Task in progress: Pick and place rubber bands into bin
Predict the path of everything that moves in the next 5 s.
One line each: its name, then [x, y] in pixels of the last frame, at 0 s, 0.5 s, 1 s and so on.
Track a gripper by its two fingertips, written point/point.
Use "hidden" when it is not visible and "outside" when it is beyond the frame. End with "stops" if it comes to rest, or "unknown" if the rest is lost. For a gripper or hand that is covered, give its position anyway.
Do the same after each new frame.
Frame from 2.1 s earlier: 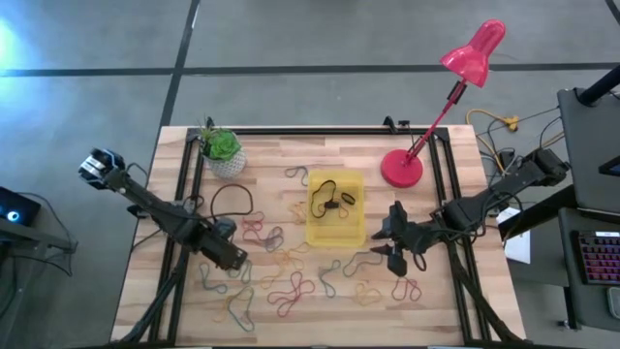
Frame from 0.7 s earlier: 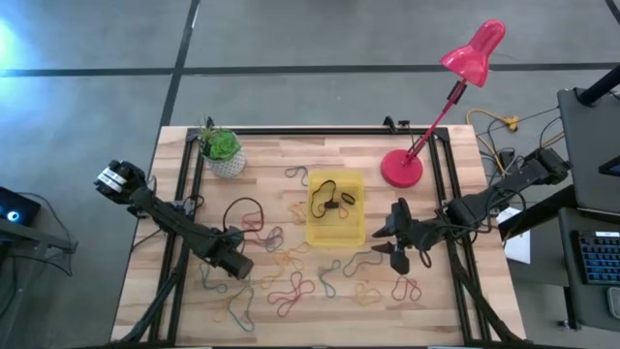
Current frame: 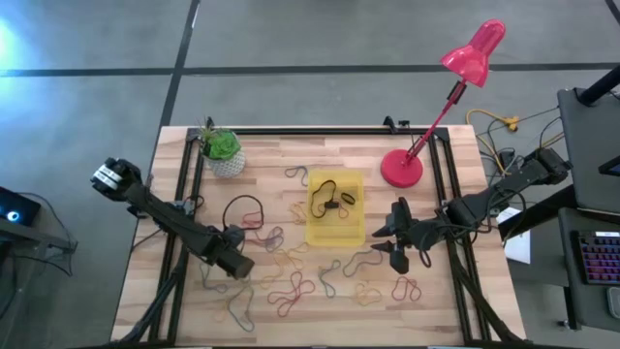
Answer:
small black rubber band: hidden hidden [306, 215] [327, 211] [332, 211] stops
robot's left gripper: [236, 258]/[236, 258] [269, 234]/[269, 234] [309, 213]/[309, 213] [331, 206]/[331, 206] [332, 201]/[334, 205] [326, 196]/[327, 201] [307, 204]/[307, 209] stops
robot's right gripper: [371, 246]/[372, 237] [369, 246]/[370, 237] [368, 246]/[368, 238] [367, 245]/[368, 239] [373, 250]/[374, 243] [405, 249]/[408, 243] [410, 249]/[413, 239] [406, 249]/[409, 239] [403, 249]/[407, 239] [401, 250]/[405, 241] [397, 249]/[400, 239]

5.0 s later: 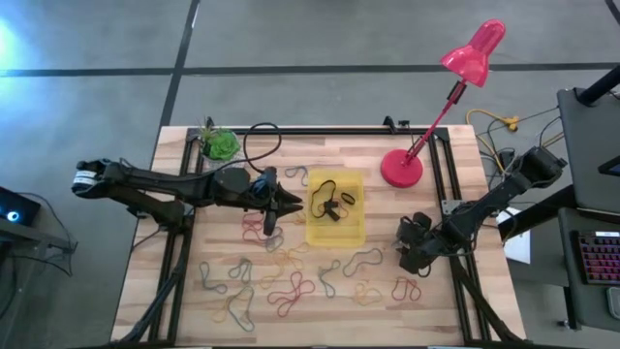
gray rubber band: [404, 237] [399, 239] [394, 242] [378, 227] [358, 200] [344, 197] [341, 199] stops
robot's left gripper: [303, 201]/[303, 206] [303, 201]/[303, 206] [303, 201]/[303, 206] [303, 201]/[303, 206] [303, 200]/[304, 205] [304, 200]/[304, 205] [304, 200]/[304, 204] [297, 198]/[298, 203] [286, 181]/[288, 185] [293, 170]/[294, 174] [294, 160]/[294, 164]
robot's right gripper: [397, 249]/[400, 239] [398, 244]/[398, 243] [393, 244]/[393, 244] [383, 230]/[383, 230] [366, 196]/[366, 196] [345, 185]/[345, 185] [344, 189]/[345, 188] [347, 192]/[350, 185] [369, 225]/[369, 218] [382, 245]/[383, 235] [380, 260]/[382, 248]

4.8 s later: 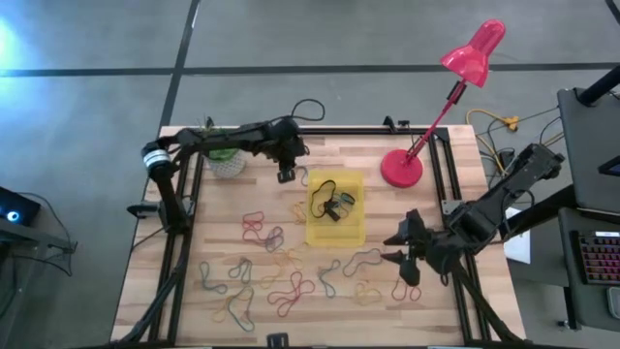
robot's left gripper: [295, 159]/[296, 163] [296, 158]/[296, 163] [293, 154]/[294, 165] [292, 160]/[294, 170] [296, 161]/[298, 170] [293, 167]/[296, 176] [292, 167]/[296, 176] [294, 172]/[296, 177] [294, 175]/[294, 175] [293, 162]/[293, 162] [292, 147]/[292, 147]

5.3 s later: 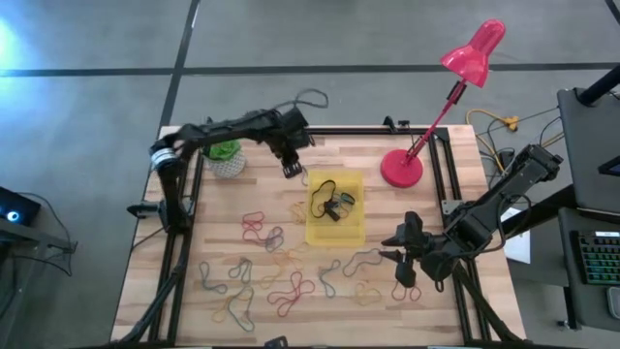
gray rubber band: [301, 174] [301, 174] [301, 174] [301, 174] [301, 174] [301, 174] [301, 173] [299, 161] [299, 151] [310, 167] [330, 182]
robot's left gripper: [295, 161]/[296, 163] [298, 161]/[299, 170] [296, 160]/[296, 170] [294, 164]/[296, 173] [298, 169]/[299, 178] [295, 173]/[295, 174] [293, 165]/[293, 165] [295, 152]/[295, 152] [293, 135]/[293, 135] [307, 153]/[307, 153] [330, 175]/[330, 175]

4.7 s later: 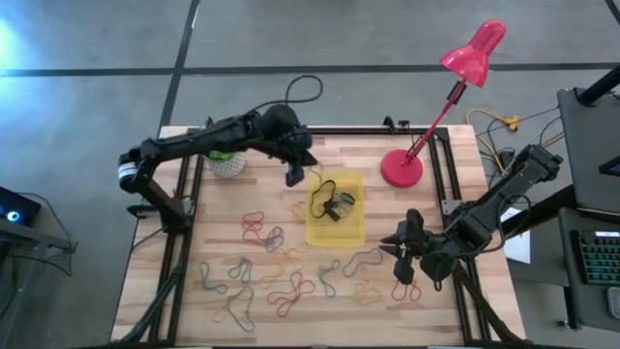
gray rubber band: [317, 177] [330, 186] [331, 197] [332, 200] [333, 202] stops
robot's left gripper: [317, 162]/[317, 162] [334, 180]/[334, 180] [335, 188]/[335, 190] [331, 196]/[331, 201] [317, 218]/[315, 225] [292, 217]/[292, 224] stops
robot's right gripper: [379, 246]/[380, 242] [378, 245]/[379, 241] [378, 245]/[379, 241] [381, 253]/[381, 249] [387, 260]/[388, 256] [388, 263]/[389, 259] [386, 264]/[387, 258] [378, 260]/[382, 254] [380, 252]/[384, 246] stops

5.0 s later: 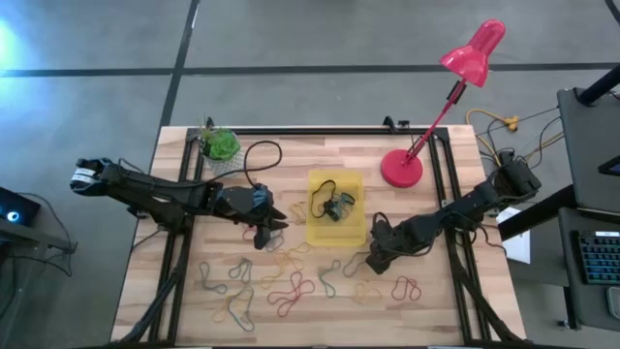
gray rubber band: [362, 262] [362, 262] [362, 262] [361, 263] [362, 264] [368, 262] [378, 247] [375, 238] stops
robot's right gripper: [381, 253]/[384, 250] [380, 253]/[383, 250] [376, 252]/[378, 248] [374, 256]/[375, 253] [379, 261]/[379, 261] [388, 257]/[388, 257] [384, 241]/[384, 241] [386, 225]/[386, 225] [379, 243]/[379, 237] [381, 235]/[382, 225] [378, 235]/[378, 225]

